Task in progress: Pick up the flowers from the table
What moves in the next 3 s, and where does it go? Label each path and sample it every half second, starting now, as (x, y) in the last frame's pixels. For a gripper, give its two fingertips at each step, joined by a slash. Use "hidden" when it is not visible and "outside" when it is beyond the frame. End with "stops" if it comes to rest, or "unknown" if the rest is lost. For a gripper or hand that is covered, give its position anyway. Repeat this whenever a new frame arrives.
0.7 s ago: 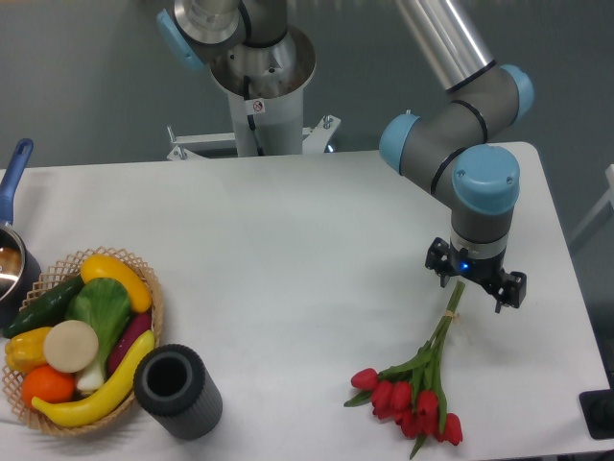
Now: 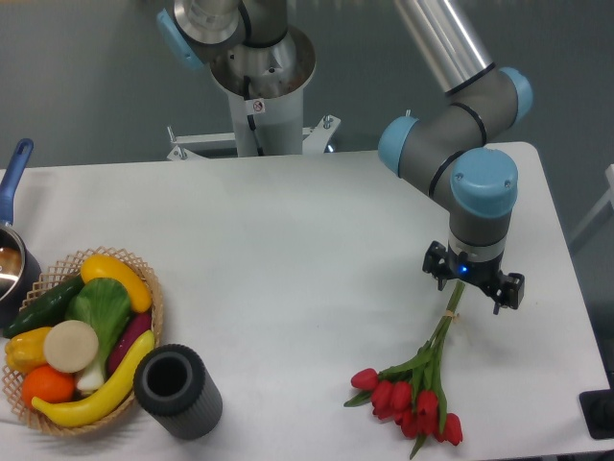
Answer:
bunch of red tulips: (418, 381) (418, 381) (418, 381) (418, 381) (423, 380) (440, 377) (458, 376)
gripper: (496, 308)/(446, 285) (483, 325)/(430, 308) (470, 340)/(419, 322) (458, 346)/(421, 331) (442, 340)/(441, 340) (462, 329)/(458, 327) (483, 328)/(479, 327)

